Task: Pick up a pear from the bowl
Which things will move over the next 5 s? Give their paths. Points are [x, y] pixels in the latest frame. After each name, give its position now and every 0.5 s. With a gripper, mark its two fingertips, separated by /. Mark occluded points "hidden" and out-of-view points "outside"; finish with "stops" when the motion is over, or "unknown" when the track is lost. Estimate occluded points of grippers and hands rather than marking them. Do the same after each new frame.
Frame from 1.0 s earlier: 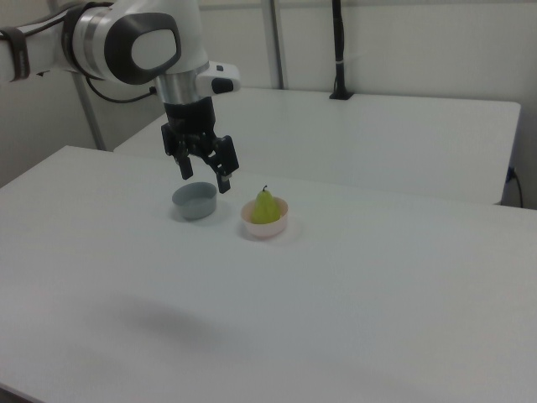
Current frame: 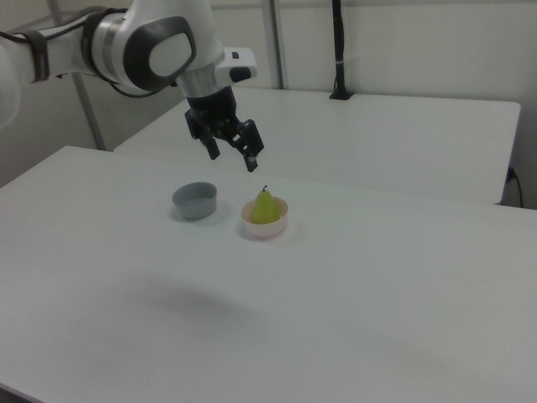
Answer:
green pear: [265, 209] [265, 209] [265, 209] [265, 209] [265, 209] [265, 209] [266, 200] [258, 194] [244, 191] [225, 221] [222, 240]
gripper: [252, 169]/[218, 158] [283, 168]/[252, 161] [282, 184]/[251, 179] [278, 201]/[247, 198] [279, 211]/[248, 209] [279, 214]/[254, 213] [278, 210]/[257, 210] [276, 176]/[253, 176] [261, 189]/[235, 188] [238, 221]/[210, 219] [235, 255]/[208, 254]

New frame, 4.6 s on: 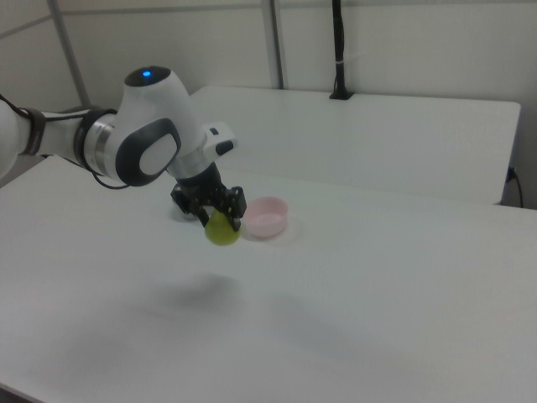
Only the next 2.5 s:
green pear: [222, 225] [222, 242] [222, 259] [222, 274] stops
gripper: [237, 228]/[210, 226] [235, 257]/[209, 257] [238, 264]/[211, 264] [243, 257]/[207, 259] [237, 224]/[199, 223] [215, 173]/[180, 164]

